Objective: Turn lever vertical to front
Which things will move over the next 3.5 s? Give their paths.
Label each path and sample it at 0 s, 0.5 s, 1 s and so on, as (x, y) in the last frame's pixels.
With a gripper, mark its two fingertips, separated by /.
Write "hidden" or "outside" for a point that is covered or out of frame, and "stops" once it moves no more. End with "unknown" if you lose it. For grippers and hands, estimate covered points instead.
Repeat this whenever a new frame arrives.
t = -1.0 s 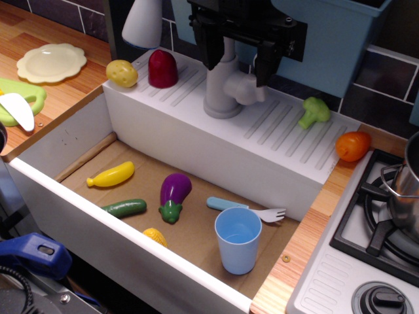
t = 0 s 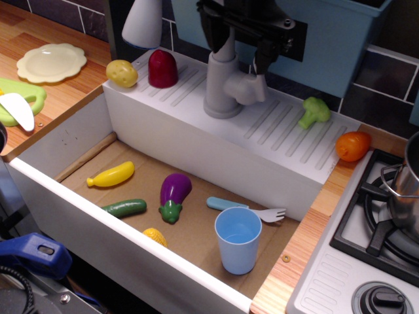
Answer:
gray faucet lever: (255, 83) (255, 83) (255, 83) (254, 85) (249, 92) (247, 98) (245, 104) (245, 104)
black robot gripper: (215, 53)/(259, 74) (232, 56)/(277, 77) (247, 65)/(278, 80) (247, 71)/(260, 79) (233, 94)/(247, 99) (228, 126)/(246, 131) (223, 157)/(244, 164) (214, 153)/(257, 169)

